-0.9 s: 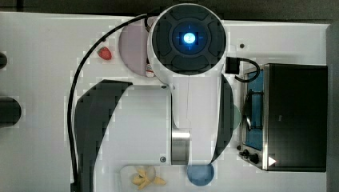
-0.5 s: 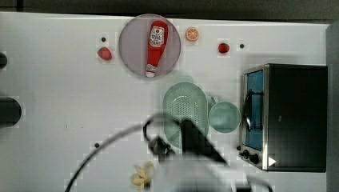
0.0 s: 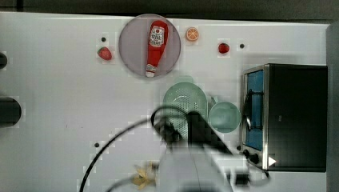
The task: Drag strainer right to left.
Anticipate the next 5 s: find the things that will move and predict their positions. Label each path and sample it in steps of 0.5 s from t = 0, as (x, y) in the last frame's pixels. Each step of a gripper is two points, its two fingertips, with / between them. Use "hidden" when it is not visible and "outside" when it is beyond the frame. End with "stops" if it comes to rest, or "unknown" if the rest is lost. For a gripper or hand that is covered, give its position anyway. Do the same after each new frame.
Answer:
green oval strainer: (185, 116) (185, 116) (185, 116) (179, 115) (170, 114) (162, 113) (148, 116) (132, 114) (111, 112) (94, 114) (84, 114)
gripper: (192, 160)/(169, 130) (182, 147)/(173, 123) (170, 127)/(166, 104) (166, 125)/(163, 104) (162, 125)/(161, 103) (146, 124)/(143, 103) (132, 132)/(131, 111) (117, 125)/(117, 103) (98, 125)/(99, 104) (79, 126)/(80, 104) (70, 121)/(71, 100)

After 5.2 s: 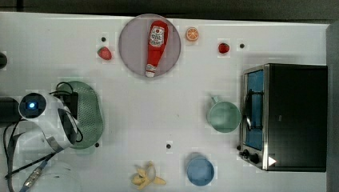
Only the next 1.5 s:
green oval strainer: (81, 115) (77, 115) (73, 115) (70, 116)
gripper: (67, 125)/(68, 104) (59, 126)/(60, 105) (65, 134)/(64, 113) (82, 100)/(72, 72)

